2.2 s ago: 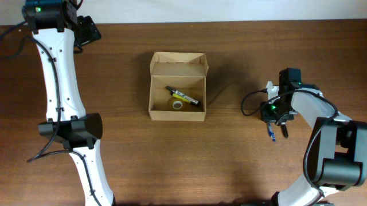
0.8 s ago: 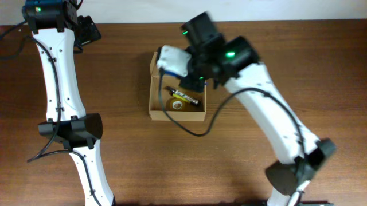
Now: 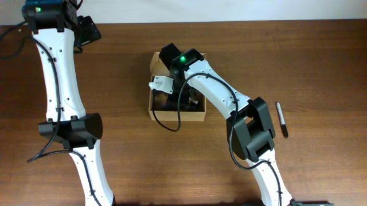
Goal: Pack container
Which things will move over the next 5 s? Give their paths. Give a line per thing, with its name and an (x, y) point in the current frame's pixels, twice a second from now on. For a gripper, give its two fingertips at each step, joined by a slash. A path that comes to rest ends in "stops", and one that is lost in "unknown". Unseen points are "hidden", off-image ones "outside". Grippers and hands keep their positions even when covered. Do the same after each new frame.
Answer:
slim grey marker with black cap: (282, 120) (282, 120) (282, 120) (282, 120) (282, 120) hidden hidden hidden hidden hidden (175, 97)
robot's right gripper: (174, 110)/(177, 97) (181, 75)/(190, 62) (286, 55)/(304, 51) (275, 110)/(291, 109) (274, 119)/(288, 118) (281, 119)/(281, 119) (280, 89)/(280, 89) (194, 67)/(194, 67) (178, 93)/(178, 93) (176, 99)/(176, 98) (174, 106)/(177, 92)

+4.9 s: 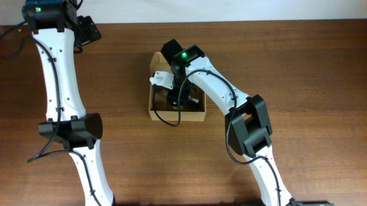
robot's left gripper: (60, 52)/(90, 38) (60, 52)/(90, 38) (59, 42)/(89, 28) (67, 38)/(81, 31) (121, 56)/(121, 56) (136, 69)/(136, 69) (154, 65)/(154, 65) (161, 52)/(161, 52) (157, 37)/(157, 37) (159, 39)/(159, 39) (163, 48)/(163, 48)
robot's right gripper: (174, 105)/(177, 92) (170, 83)/(178, 65) (203, 40)/(224, 28) (271, 40)/(277, 42) (242, 65)/(242, 65) (224, 79)/(224, 79) (208, 74)/(208, 74) (205, 57)/(205, 57) (195, 44)/(195, 44) (189, 37)/(189, 37) (191, 46)/(191, 46)

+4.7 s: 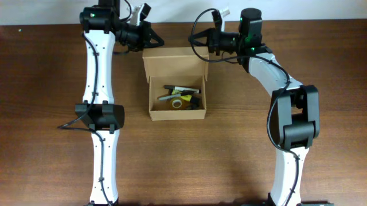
cardboard box with hinged lid: (176, 84) (176, 88) (177, 97) stops
robot's left gripper: (164, 42)/(164, 42) (162, 50)/(162, 50) (161, 46)/(161, 46) (152, 56)/(152, 56) (162, 93)/(162, 93) (160, 107)/(160, 107) (160, 108)/(160, 108) (142, 58)/(142, 58) (71, 17)/(71, 17) (21, 66)/(21, 66) (74, 103)/(75, 103)
robot's right gripper: (190, 40)/(190, 40) (194, 50)/(194, 50) (194, 70)/(194, 70) (194, 88)/(194, 88) (200, 93)/(200, 93) (203, 94)/(203, 94) (203, 100)/(203, 100) (234, 43)/(234, 43) outside (343, 51)/(343, 51) (319, 111)/(319, 111)

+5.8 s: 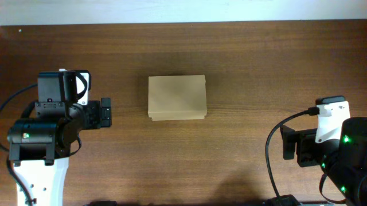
robot's left gripper: (68, 110)/(105, 108) (68, 110)/(105, 108) (68, 110)/(105, 108) (68, 109)/(105, 108) (68, 109)/(105, 108) (68, 109)/(105, 108) (68, 109)/(105, 108) (66, 119)/(104, 117) (62, 126)/(100, 120) (69, 123)/(106, 117) (79, 126)/(113, 121)
robot's right gripper: (281, 127)/(323, 121) (281, 127)/(323, 121) (292, 133)/(335, 132) (277, 123)/(314, 124) (263, 131)/(295, 129) (257, 135)/(287, 133) stops

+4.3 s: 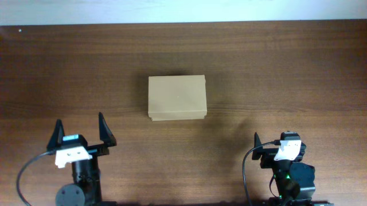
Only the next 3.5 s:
robot's left gripper: (61, 120)/(99, 113) (76, 125)/(110, 120) (84, 129)/(116, 124) stops

